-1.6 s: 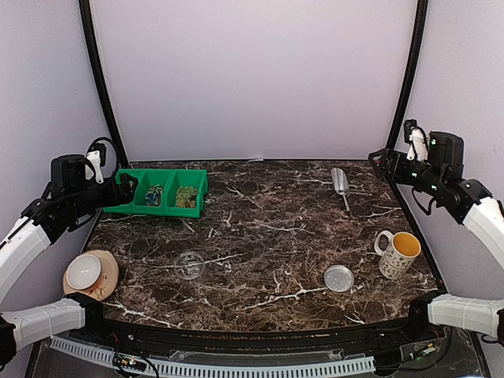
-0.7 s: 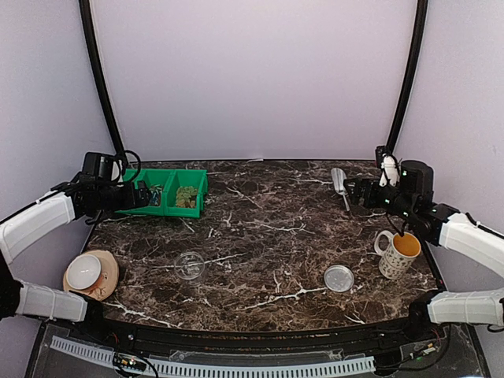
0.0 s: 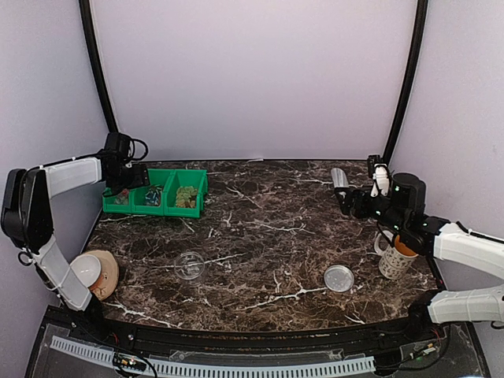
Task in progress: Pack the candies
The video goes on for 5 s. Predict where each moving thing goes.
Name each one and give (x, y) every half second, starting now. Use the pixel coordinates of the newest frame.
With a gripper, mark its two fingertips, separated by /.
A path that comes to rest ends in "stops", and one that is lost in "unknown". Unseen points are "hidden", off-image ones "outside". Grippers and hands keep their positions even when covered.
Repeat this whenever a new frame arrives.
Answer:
green three-compartment candy bin: (156, 192) (156, 192) (158, 191) (165, 191) (176, 195) (190, 202) (205, 205) stops
clear plastic jar: (190, 268) (190, 268) (190, 268) (190, 268) (190, 268) (190, 268) (190, 268) (190, 268) (190, 268) (194, 267) (204, 267)
robot's left gripper: (123, 185)/(146, 179) (127, 192)/(145, 190) (133, 194)/(143, 193) (145, 197)/(153, 196) (153, 204)/(160, 203) (167, 212)/(174, 210) (184, 220)/(198, 216) (165, 199)/(193, 187) (156, 245)/(180, 238) (166, 260)/(186, 255) (176, 269)/(193, 266)
robot's right gripper: (335, 190)/(361, 188) (335, 189)/(360, 187) (334, 189)/(359, 187) (332, 191)/(357, 189) (331, 192)/(356, 189) (331, 192)/(356, 190) (332, 192)/(357, 190) (330, 199)/(356, 194) (323, 201)/(350, 195) (324, 204)/(351, 198) (329, 199)/(357, 195)

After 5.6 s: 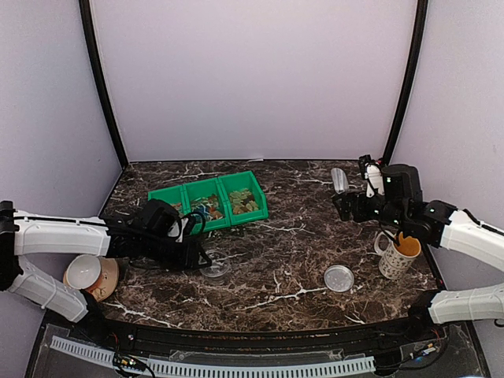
clear plastic jar: (215, 266) (242, 263) (252, 264) (256, 265) (256, 265) (258, 265) (262, 258) (261, 248) stops
robot's left gripper: (197, 266)/(211, 264) (227, 255)/(235, 254) (243, 248)/(248, 247) (245, 248)/(250, 248) (241, 247)/(246, 249) (247, 252)/(250, 253) (247, 247)/(248, 248) (248, 237)/(248, 237) (240, 231)/(253, 240) (222, 190)/(253, 206) (169, 191)/(201, 203)
robot's right gripper: (333, 199)/(362, 195) (335, 197)/(364, 193) (336, 197)/(365, 193) (337, 197)/(366, 194) (337, 197)/(366, 194) (337, 199)/(366, 196) (337, 201)/(366, 197) (339, 200)/(369, 197) (342, 191)/(373, 192) (336, 189)/(365, 190) (336, 193)/(361, 195)

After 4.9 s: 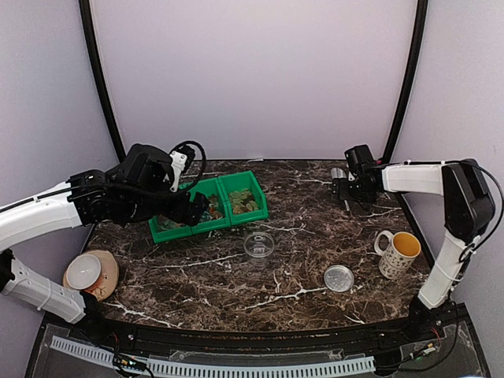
metal scoop: (341, 186) (341, 186) (341, 186) (342, 186) (338, 184) (324, 175) (305, 169) (278, 182) (254, 202) (237, 222) (229, 234)
robot's left gripper: (175, 189)/(207, 203) (158, 192)/(189, 203) (159, 201)/(189, 213) (159, 200)/(188, 210) (158, 200)/(187, 209) (159, 201)/(187, 210) (161, 203)/(189, 211) (170, 206)/(196, 215) (180, 209)/(202, 219) (188, 213)/(205, 223) (199, 221)/(209, 228)
robot's right gripper: (335, 193)/(361, 195) (336, 196)/(358, 197) (334, 201)/(353, 202) (339, 201)/(346, 202) (341, 204)/(343, 204) (329, 194)/(332, 193) (316, 192)/(319, 190) (294, 202)/(296, 200) (275, 219)/(277, 216) (261, 233)/(262, 230) (254, 239)/(255, 236)

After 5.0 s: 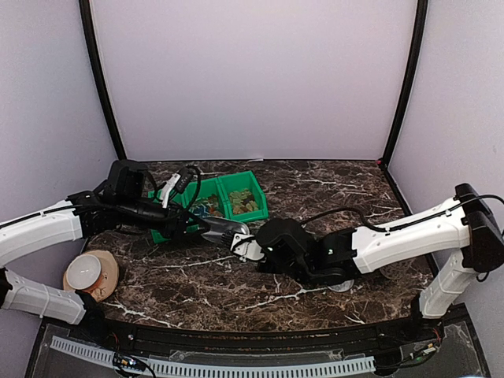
robot's left gripper: (199, 221)/(209, 228) (204, 226)/(209, 230) (206, 228)/(207, 228) stops
robot's right gripper: (254, 239)/(255, 236) (252, 237)/(253, 234) (251, 237)/(252, 234) (248, 243)/(252, 230) (256, 249)/(264, 225) (251, 253)/(257, 235) (248, 247)/(250, 238) (247, 244)/(250, 236) (247, 244)/(250, 234) (246, 244)/(249, 237) (245, 244)/(247, 238)

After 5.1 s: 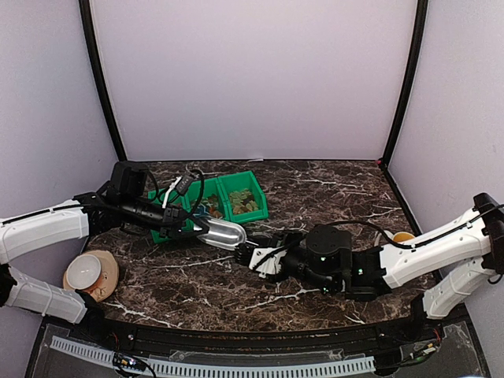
green three-compartment candy bin: (208, 206) (208, 206) (208, 206) (208, 206) (208, 206) (208, 206) (208, 206) (209, 206) (213, 207) (216, 210) (218, 210)
metal scoop: (228, 235) (231, 231) (239, 220) (262, 198) (275, 194) (273, 199) stops
robot's left gripper: (207, 230)/(208, 230) (207, 230)/(208, 231) (195, 214)/(205, 219) (166, 182)/(188, 180) (162, 177)/(187, 177) (158, 178)/(179, 184) (163, 188)/(179, 194) (166, 189)/(177, 192) (170, 197)/(181, 198) (170, 209)/(185, 211) (175, 210)/(188, 213)
robot's right gripper: (245, 244)/(247, 239) (245, 244)/(246, 241) (257, 232)/(259, 228) (284, 205)/(286, 203) (288, 205)/(290, 204) (285, 211)/(287, 209) (286, 214)/(288, 212) stops

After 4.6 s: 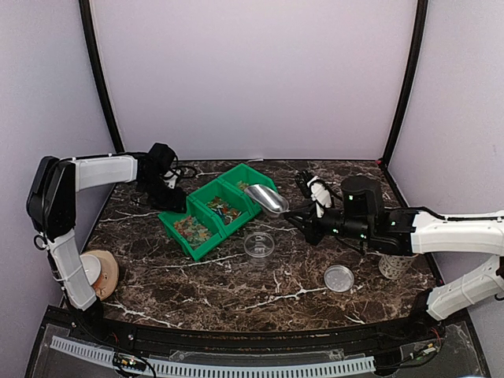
green three-compartment candy bin: (217, 210) (218, 210) (219, 209) (216, 209) (211, 214) (212, 209) (208, 209) (199, 218) (194, 222) (194, 228) (195, 230)
metal scoop: (272, 202) (271, 202) (270, 203) (270, 203) (265, 192) (258, 181) (247, 183) (229, 212) (215, 238) (200, 250) hidden
robot's left gripper: (170, 210)/(186, 212) (178, 209)/(187, 211) (184, 213)/(189, 214) (185, 217)/(188, 218) (183, 230)/(185, 230) (189, 233)/(191, 231) (182, 233)/(184, 232) (169, 239)/(172, 238) (166, 238)/(169, 238) (164, 242)/(166, 242) (162, 242)/(165, 242)
robot's right gripper: (285, 215)/(287, 214) (284, 216)/(286, 214) (283, 217)/(285, 215) (283, 217)/(285, 215) (282, 212)/(284, 210) (272, 182)/(274, 180) (263, 192)/(265, 190) (239, 221)/(240, 218) (228, 239)/(229, 236) (223, 250)/(224, 247) (210, 260)/(210, 257)

